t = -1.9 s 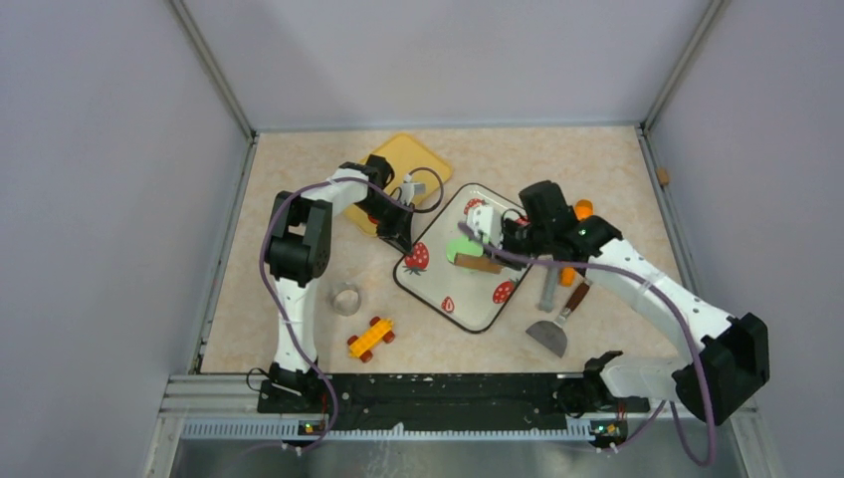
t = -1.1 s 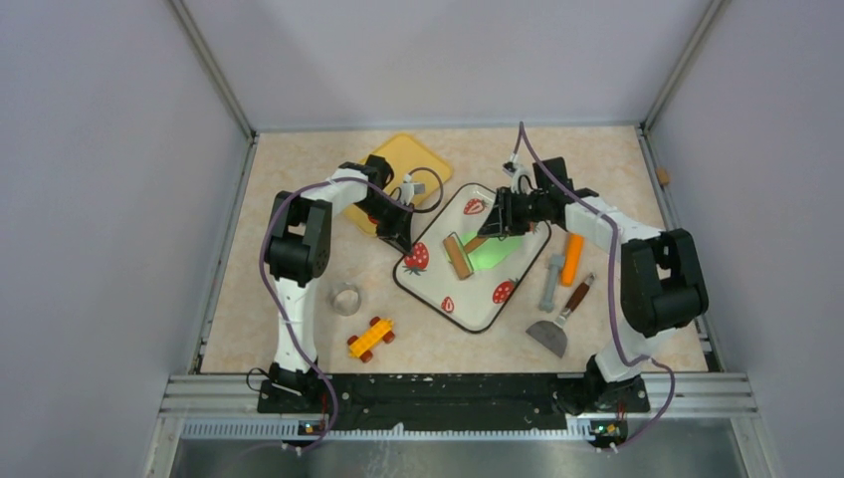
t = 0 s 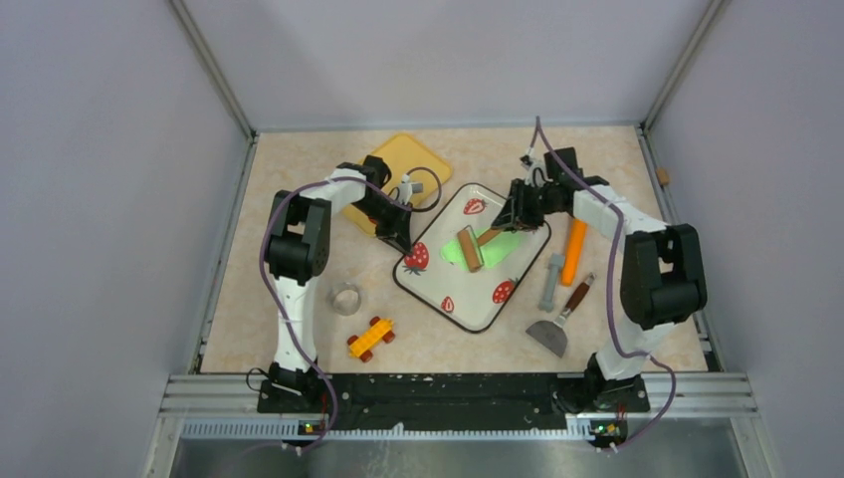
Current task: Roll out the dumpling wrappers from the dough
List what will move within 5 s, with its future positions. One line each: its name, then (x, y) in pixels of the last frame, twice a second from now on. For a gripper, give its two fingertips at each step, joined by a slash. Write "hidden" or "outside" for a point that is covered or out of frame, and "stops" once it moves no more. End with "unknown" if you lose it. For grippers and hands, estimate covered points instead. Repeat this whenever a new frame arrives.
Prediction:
wooden dough roller: (481, 243) (519, 234) (540, 229) (509, 234) (498, 236) (502, 233) (498, 236) (493, 239) (493, 241) (508, 241) (518, 238)
robot's right gripper: (497, 228)/(505, 229) (538, 221)/(546, 224) (554, 216)/(563, 219) (521, 213)/(528, 215) (500, 221)/(507, 223) (526, 215)/(533, 218) (556, 206)/(564, 209) (517, 197)/(524, 197) (501, 231)/(509, 230) (522, 226)/(530, 226) (535, 222)/(544, 222)

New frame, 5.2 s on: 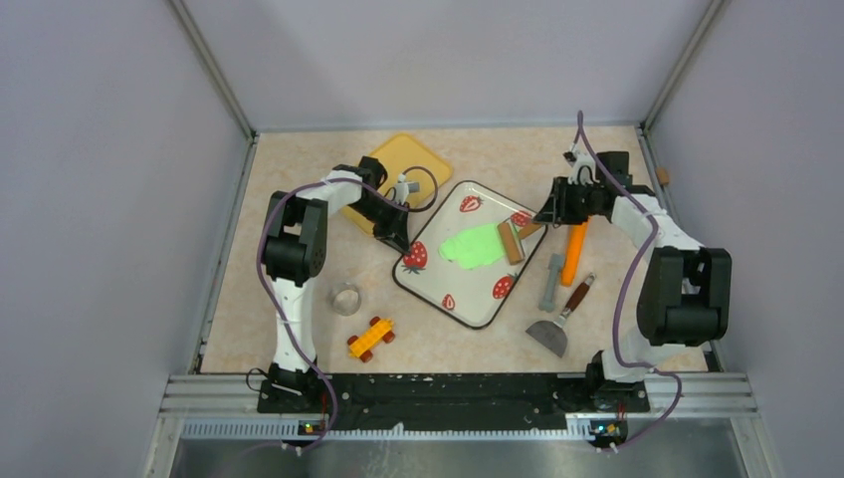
wooden dough roller: (521, 236) (539, 217) (536, 213) (487, 219) (477, 218) (471, 220) (377, 222) (322, 246) (305, 271) stops
robot's left gripper: (409, 253)/(409, 253) (409, 253)/(409, 253) (400, 225)/(411, 231) (463, 191)/(469, 220) (475, 195)/(480, 217) (478, 210)/(479, 212) (378, 213)/(382, 217) (302, 252)/(308, 253) (305, 271)/(316, 272) (326, 263)/(336, 267) (342, 272)/(349, 277)
robot's right gripper: (540, 220)/(549, 221) (554, 205)/(564, 206) (544, 204)/(552, 202) (499, 198)/(504, 199) (494, 194)/(498, 196) (494, 197)/(500, 200) (551, 204)/(567, 211) (562, 230)/(584, 232) stops

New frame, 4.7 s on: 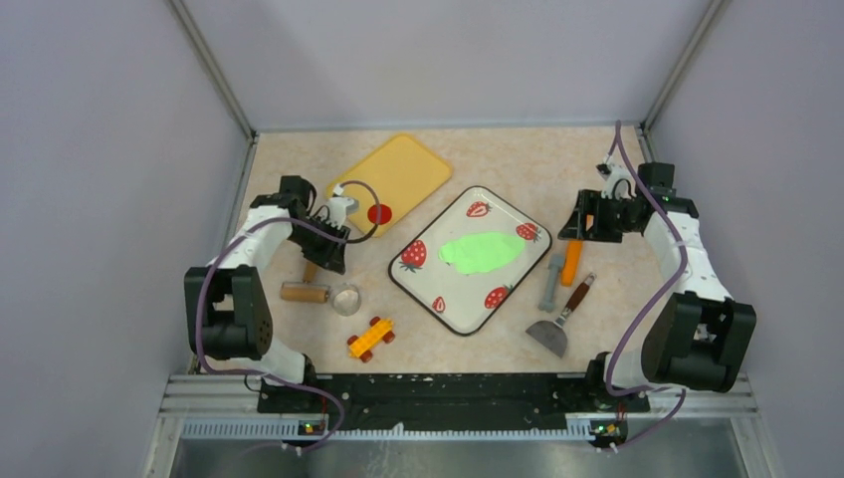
metal ring cutter: (346, 298) (346, 299) (346, 299) (347, 300) (353, 290) (382, 265) (443, 243) (475, 239) (480, 245) stops
robot's left gripper: (337, 267)/(345, 271) (341, 283)/(347, 289) (339, 288)/(341, 290) (340, 289)/(340, 289) (342, 290)/(342, 290) (373, 239)/(373, 239) (443, 222)/(443, 222) (467, 232)/(467, 232) (469, 238)/(469, 238) stops
robot's right gripper: (561, 235)/(583, 237) (561, 238)/(583, 239) (561, 239)/(583, 240) (561, 244)/(583, 245) (561, 244)/(583, 245) (542, 226)/(559, 226) (504, 216)/(514, 219) (493, 224)/(502, 227) (494, 239)/(502, 242) (494, 243)/(502, 246) (494, 250)/(501, 252)

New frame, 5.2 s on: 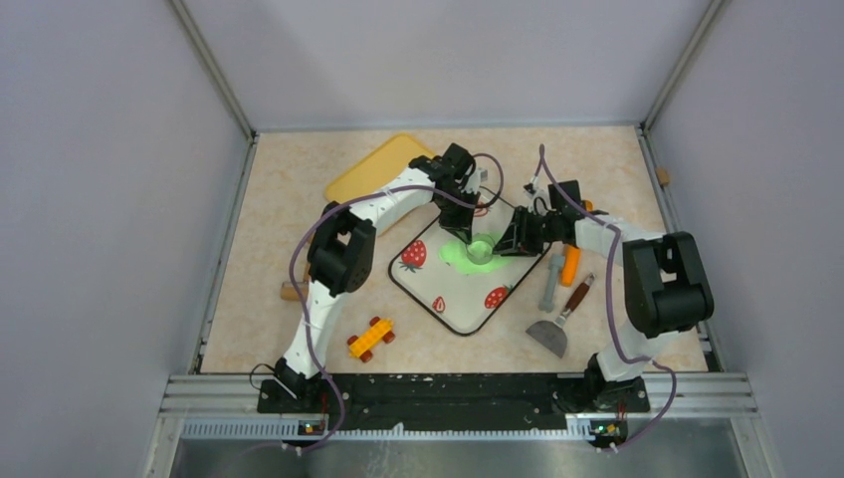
robot's left gripper: (471, 242)/(471, 242) (470, 243)/(470, 243) (469, 244)/(469, 244) (469, 244)/(469, 244) (468, 244)/(468, 244) (468, 243)/(468, 243) (454, 231)/(467, 235) (440, 245)/(447, 264) (470, 244)/(466, 261) (474, 254)/(469, 267) (473, 257)/(469, 267)
robot's right gripper: (493, 250)/(500, 253) (492, 252)/(496, 254) (490, 253)/(493, 254) (490, 254)/(492, 255) (490, 254)/(492, 255) (490, 253)/(492, 254) (489, 234)/(495, 236) (492, 215)/(499, 211) (474, 224)/(479, 215) (476, 231)/(480, 223) (475, 235)/(479, 227)

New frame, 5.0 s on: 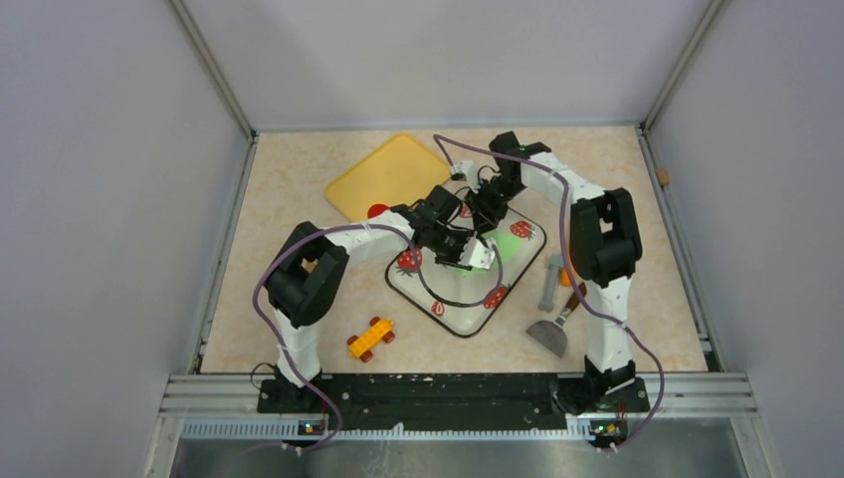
robot's right gripper: (475, 235)/(479, 227) (475, 239)/(478, 231) (474, 239)/(476, 235) (476, 242)/(477, 240) (475, 245)/(477, 241) (472, 242)/(473, 239) (474, 240)/(474, 240) (476, 242)/(477, 242) (483, 247)/(484, 247) (486, 248)/(487, 248) (487, 253)/(487, 252)

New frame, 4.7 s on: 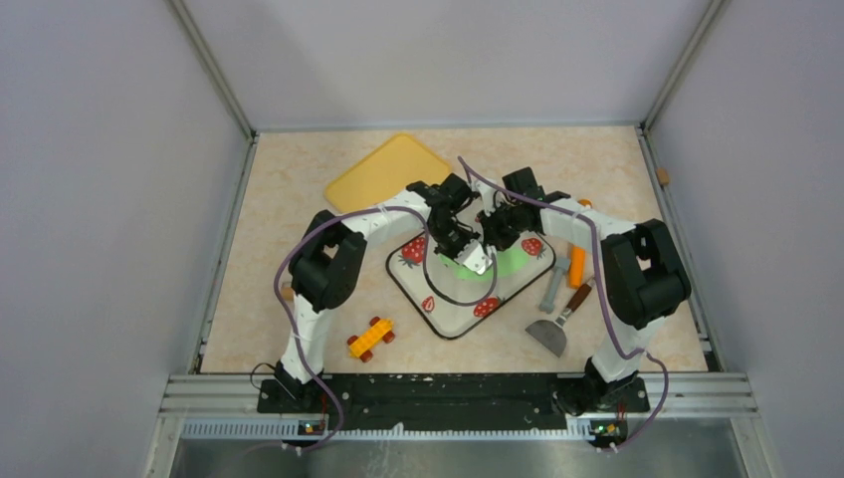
green dough: (484, 261) (486, 269) stops
white strawberry tray: (471, 268) (473, 277) (476, 286) (476, 288) (476, 288) (476, 288) (476, 288) (476, 288) (476, 288) (475, 284) (474, 280)
metal ring cutter: (481, 259) (484, 267) stops
robot's left gripper: (467, 261)/(465, 263) (443, 242)/(439, 253) (439, 231)/(445, 246) (470, 237)/(475, 242) (480, 249)/(484, 253) (481, 258)/(484, 261) (481, 262)/(483, 264) (483, 263)/(483, 263) (485, 262)/(485, 262) (489, 260)/(489, 260) (474, 236)/(480, 239)
robot's right gripper: (486, 248)/(486, 248) (491, 263)/(491, 263) (493, 257)/(499, 249) (503, 274)/(503, 268) (497, 293)/(494, 284) (495, 291)/(492, 283) (493, 288)/(492, 285) (490, 289)/(490, 288) (484, 291)/(484, 289) (478, 288)/(478, 287) (474, 281)/(474, 279)

